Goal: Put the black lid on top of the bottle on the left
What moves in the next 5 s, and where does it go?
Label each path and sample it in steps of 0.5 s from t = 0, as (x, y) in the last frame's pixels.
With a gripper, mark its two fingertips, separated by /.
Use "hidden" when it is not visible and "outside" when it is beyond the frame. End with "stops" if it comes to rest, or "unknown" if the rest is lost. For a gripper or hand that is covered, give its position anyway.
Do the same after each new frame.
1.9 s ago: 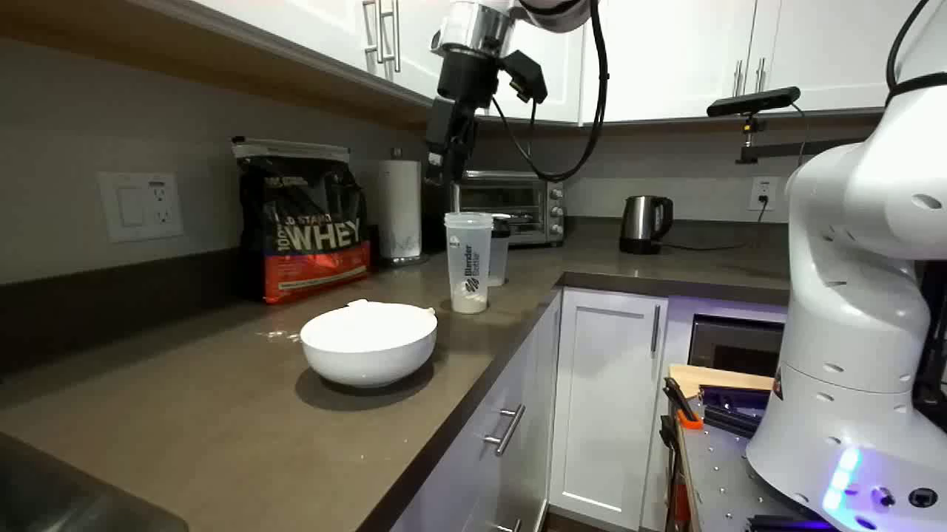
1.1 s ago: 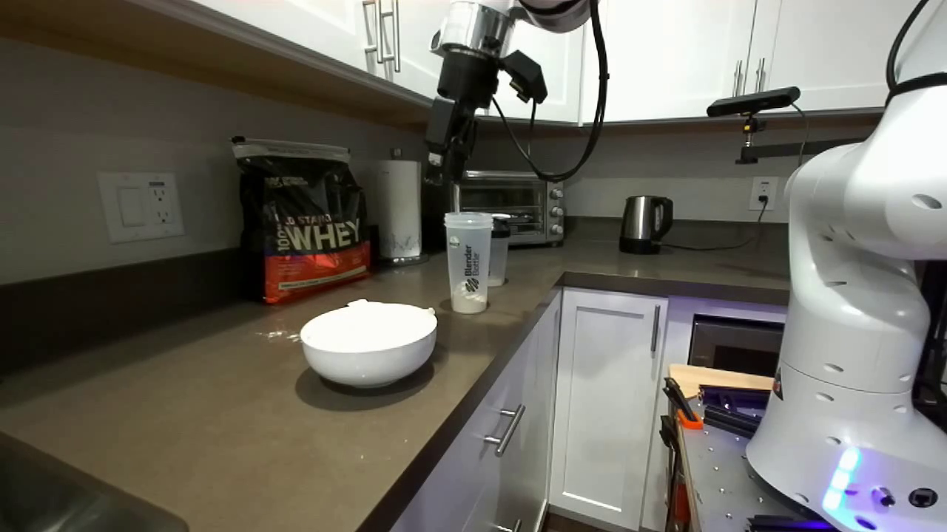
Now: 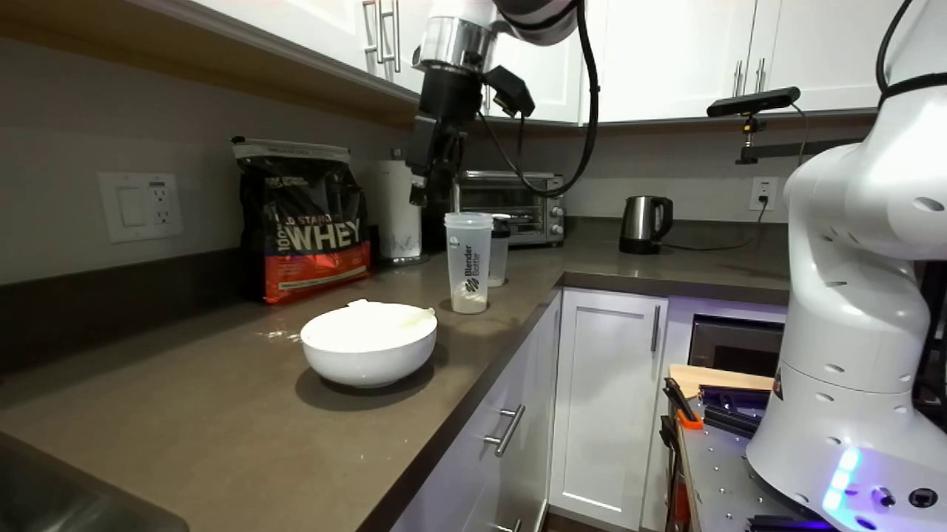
black lid with white flip cap: (358, 322) (358, 322) (358, 322) (358, 322) (358, 322) (358, 322) (358, 322) (358, 322) (355, 321) (346, 301) (340, 267)
gripper: (440, 203)/(418, 206) (409, 224)/(377, 231) (396, 232)/(358, 241) (397, 251)/(358, 264) (396, 272)/(358, 288) (397, 285)/(358, 303) (393, 302)/(365, 315) (391, 311)/(363, 324) (383, 314)/(366, 321) (372, 294)/(355, 300) (370, 260)/(352, 265)

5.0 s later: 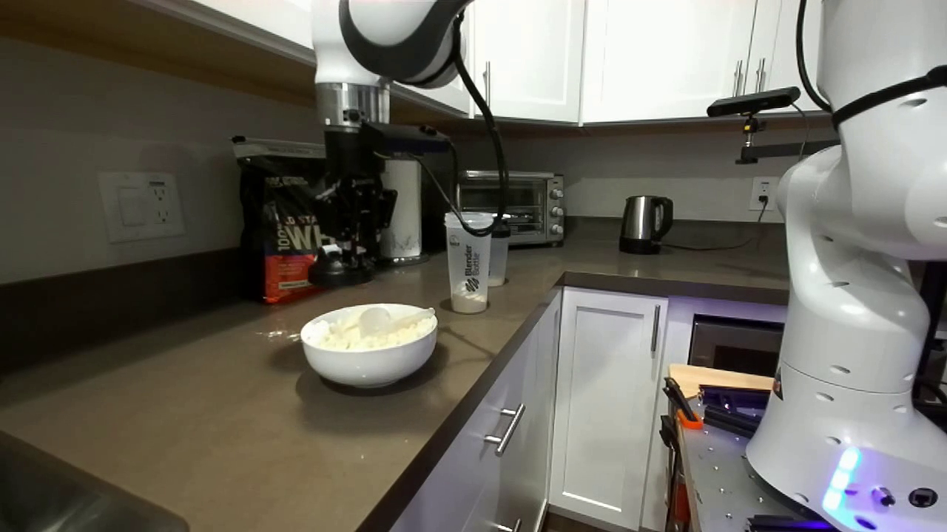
black lid with white flip cap: (340, 267) (372, 226) (402, 190) (431, 181) (454, 189) (465, 196) stops
gripper: (370, 260)/(352, 265) (401, 220)/(385, 224) (431, 179)/(416, 181) (458, 175)/(445, 176) (477, 186)/(464, 187) (491, 196)/(477, 198) stops

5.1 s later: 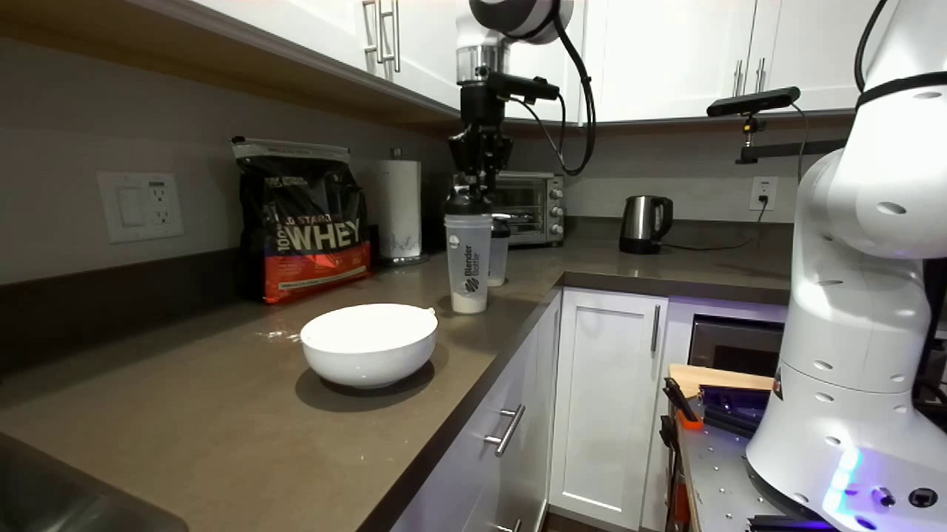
gripper: (490, 196)/(476, 198) (488, 198)/(474, 200) (487, 196)/(474, 198) (487, 195)/(473, 197) (487, 196)/(473, 197) (489, 197)/(475, 199) (492, 197)/(478, 199) (494, 202)/(480, 204) (494, 205)/(480, 208) (499, 197)/(470, 202) (497, 181)/(463, 184)

